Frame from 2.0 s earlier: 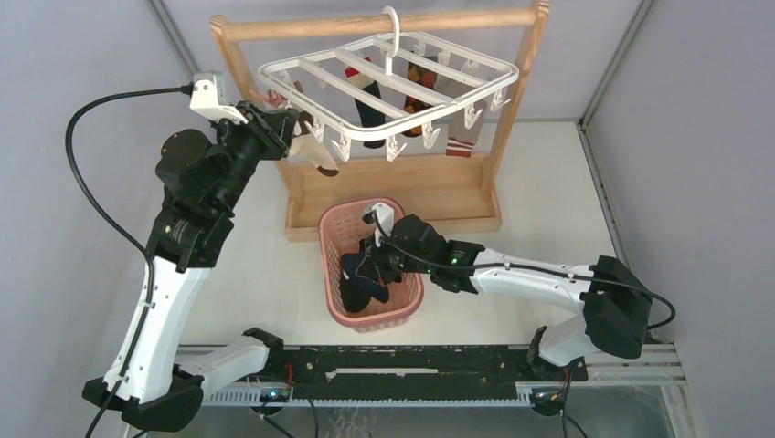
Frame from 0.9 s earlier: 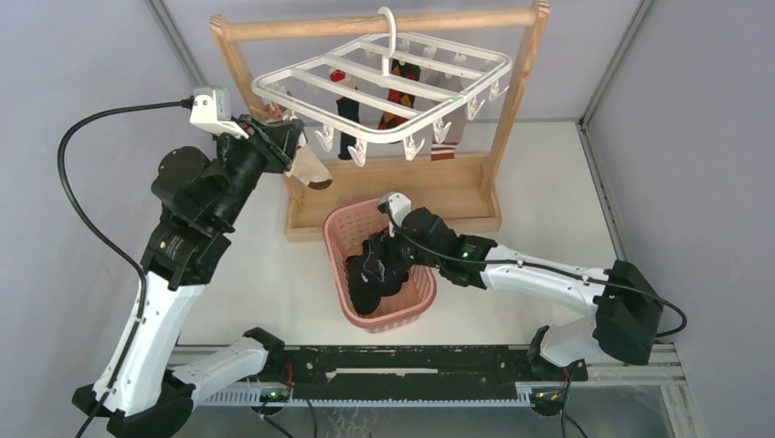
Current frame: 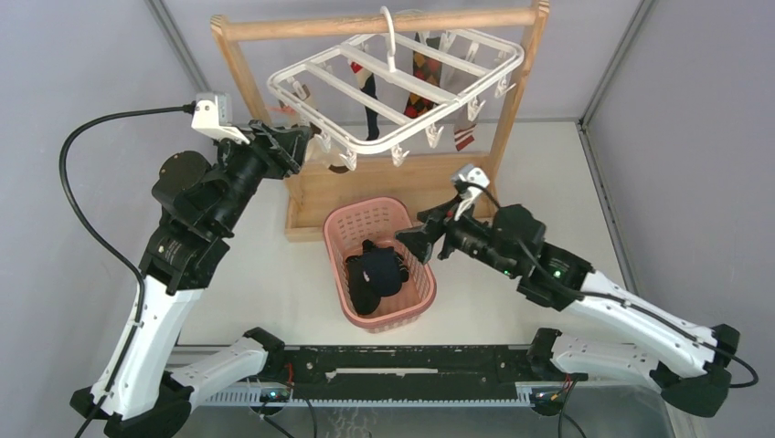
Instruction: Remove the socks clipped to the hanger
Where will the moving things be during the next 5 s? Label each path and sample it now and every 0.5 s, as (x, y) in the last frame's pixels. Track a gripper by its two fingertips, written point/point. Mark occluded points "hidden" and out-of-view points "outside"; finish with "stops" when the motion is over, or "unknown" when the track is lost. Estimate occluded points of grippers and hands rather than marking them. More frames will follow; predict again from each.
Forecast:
cream and brown sock: (317, 137) (314, 126) (315, 116) (312, 119) (304, 127) (301, 130) (316, 131) (300, 161) (311, 166) (318, 182) (323, 190)
navy sock with red cuff: (367, 99) (375, 98) (379, 98) (377, 97) (371, 98) (365, 102) (373, 101) (348, 116) (335, 115) (319, 117) (305, 120)
red and yellow argyle sock: (424, 77) (432, 91) (436, 95) (434, 92) (427, 91) (424, 92) (430, 86) (388, 96) (381, 89) (353, 98) (330, 100)
grey sock with red stripes: (461, 97) (472, 100) (473, 104) (470, 108) (466, 109) (462, 108) (464, 103) (437, 95) (425, 80) (402, 83) (383, 82)
robot's left gripper: (285, 128)/(307, 128) (298, 128)/(321, 128) (307, 130)/(328, 130) (312, 131)/(332, 133) (311, 132)/(330, 133) (300, 135)/(319, 137) (291, 145)/(310, 147) (280, 148)/(300, 149) (271, 152)/(292, 153) (263, 158)/(286, 159) (253, 159)/(291, 159)
robot's right gripper: (396, 231)/(418, 214) (406, 185)/(429, 165) (377, 163)/(403, 142) (360, 158)/(389, 138) (357, 151)/(383, 135) (372, 134)/(380, 130) (388, 130)/(394, 127) (429, 112)/(435, 110) (452, 103)/(458, 102) (476, 93)/(482, 93) (485, 93)/(491, 93)

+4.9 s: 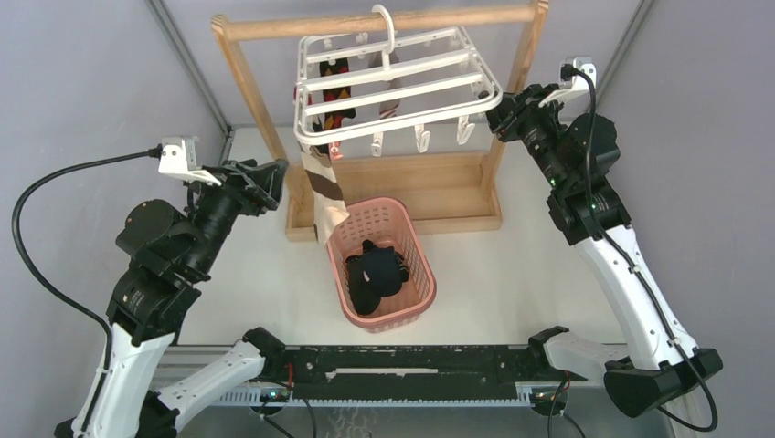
white clip hanger: (392, 85) (386, 83) (384, 83) (392, 84) (400, 84) (408, 83) stops
cream and brown sock: (323, 194) (323, 182) (328, 189) (341, 193) (356, 192) (369, 191) (366, 192) (359, 188) (351, 187) (343, 185) (332, 182)
navy sock with red cuff: (308, 119) (300, 123) (303, 118) (319, 142) (330, 151) (336, 155) (323, 154) (330, 147) (323, 142) (325, 134) (326, 132)
red and yellow argyle sock: (334, 104) (321, 90) (316, 85) (311, 99) (321, 106) (331, 111) (319, 121) (336, 108) (332, 102) (343, 100) (346, 94)
grey sock with red stripes: (386, 85) (377, 75) (373, 54) (366, 67) (370, 78) (374, 86) (369, 83) (383, 82) (385, 83) (395, 83) (401, 83)
robot's right gripper: (484, 92)/(490, 92) (483, 96)/(488, 97) (486, 96)/(490, 97) (505, 85)/(511, 86) (508, 82)/(517, 86) (514, 83)/(525, 88) (484, 144)/(504, 148) (443, 200)/(474, 192) (403, 211)/(430, 196) (400, 164)/(428, 155) (386, 158)/(420, 146)

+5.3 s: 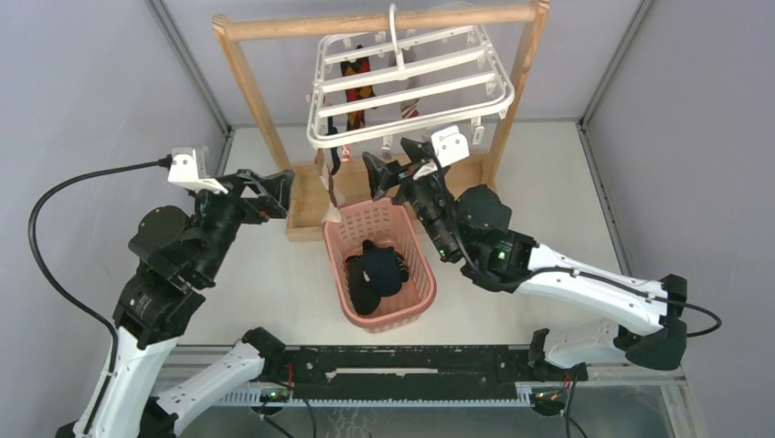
cream and brown sock: (328, 184) (321, 178) (335, 181) (401, 208) (406, 199) (429, 196) (446, 194) (446, 194) (442, 197) (435, 203) (433, 205)
navy sock with red cuff: (328, 136) (337, 127) (332, 135) (333, 171) (345, 167) (364, 173) (379, 177) (381, 175) (376, 174) (362, 173) (358, 173)
red and yellow argyle sock: (357, 92) (363, 96) (354, 105) (306, 157) (322, 140) (321, 154) (323, 165) (322, 169) (319, 166) (318, 155) (319, 147)
grey sock with red stripes: (404, 83) (419, 82) (408, 89) (354, 93) (347, 86) (336, 94) (328, 101) (328, 102) (329, 97) (326, 88) (340, 90)
robot's left gripper: (251, 171)/(292, 170) (249, 179)/(290, 178) (250, 181)/(290, 180) (250, 181)/(290, 180) (250, 182)/(290, 181) (251, 182)/(291, 181) (252, 182)/(293, 180) (252, 182)/(293, 180) (252, 183)/(293, 182) (249, 186)/(290, 184) (261, 192)/(300, 192)
robot's right gripper: (366, 152)/(401, 139) (375, 129)/(388, 126) (409, 117)/(417, 116) (464, 100)/(472, 100) (494, 90)/(500, 90) (502, 82)/(508, 83) (504, 72)/(510, 73) (496, 70)/(510, 73) (510, 78)/(532, 83) (503, 133)/(525, 141) (470, 197)/(491, 200)

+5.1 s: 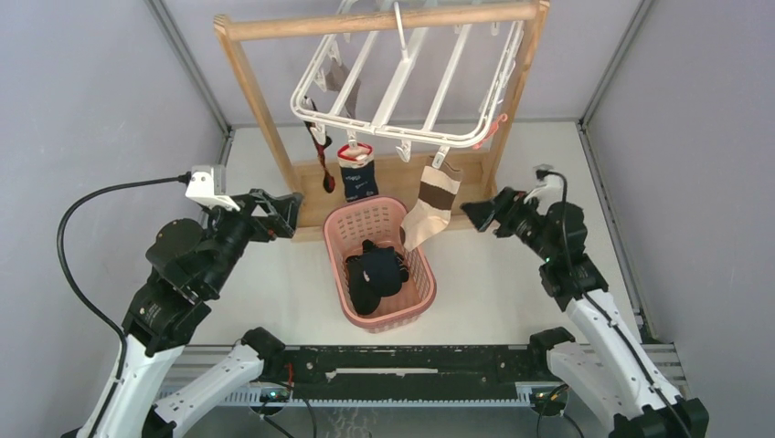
cream and brown sock: (432, 206) (430, 207) (430, 207) (430, 207) (431, 206) (433, 204) (439, 202) (455, 202) (461, 200) (468, 203) (455, 211)
red and yellow argyle sock: (320, 146) (313, 167) (320, 148) (314, 165) (312, 163) (313, 160) stops
robot's left gripper: (263, 193)/(301, 193) (289, 221)/(323, 223) (311, 235)/(340, 237) (315, 233)/(343, 236) (318, 231)/(346, 235) (326, 205)/(353, 212) (330, 200)/(356, 208) (353, 180)/(375, 193) (383, 179)/(402, 200) (393, 171)/(410, 198) (392, 169)/(410, 195)
robot's right gripper: (463, 204)/(484, 205) (443, 232)/(464, 225) (434, 225)/(454, 217) (426, 223)/(443, 217) (427, 223)/(431, 222) (433, 211)/(433, 211) (452, 200)/(452, 200) (457, 193)/(457, 193) (466, 189)/(466, 189) (471, 195)/(471, 195) (462, 211)/(462, 211)

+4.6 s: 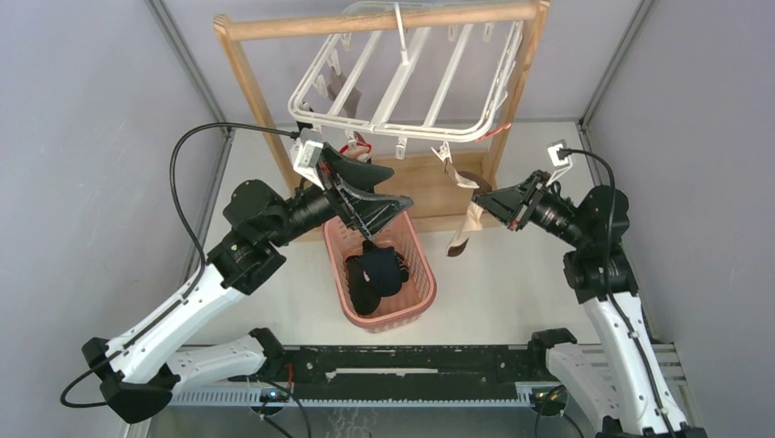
cream and brown sock: (470, 203) (451, 213) (433, 217) (426, 210) (439, 201) (461, 195) (463, 202) (446, 216) (450, 218) (454, 216) (457, 213)
robot's left gripper: (393, 171)/(410, 198) (391, 169)/(410, 194) (380, 153)/(405, 172) (378, 157)/(406, 172) (376, 153)/(405, 169) (394, 143)/(425, 159) (403, 149)/(430, 169) (418, 161)/(440, 188) (423, 153)/(431, 184) (441, 162)/(442, 190) (441, 160)/(444, 184)
robot's right gripper: (473, 196)/(473, 196) (456, 216)/(456, 216) (430, 228)/(430, 228) (420, 214)/(420, 214) (440, 190)/(440, 190) (458, 189)/(458, 189) (457, 197)/(457, 197) (458, 205)/(458, 205) (459, 210)/(459, 210) stops

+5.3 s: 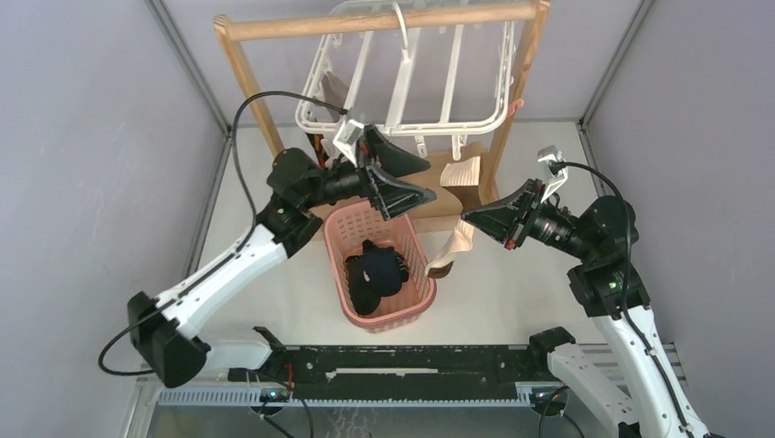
cream and brown sock: (458, 212) (441, 212) (432, 213) (429, 215) (427, 216) (420, 212) (408, 208) (404, 209) stops
robot's left gripper: (429, 165)/(435, 193) (415, 202)/(424, 232) (421, 221)/(431, 249) (434, 239)/(436, 244) (430, 244)/(430, 244) (416, 236)/(417, 236) (404, 232)/(404, 232) (397, 234)/(398, 235) stops
robot's right gripper: (463, 211)/(463, 211) (451, 201)/(451, 201) (434, 203)/(434, 203) (433, 201)/(433, 201) (435, 206)/(435, 206) (440, 216)/(446, 209) (446, 213)/(461, 200) (448, 184)/(468, 163) (446, 184)/(468, 167) (442, 173)/(463, 155) (432, 162)/(452, 146)

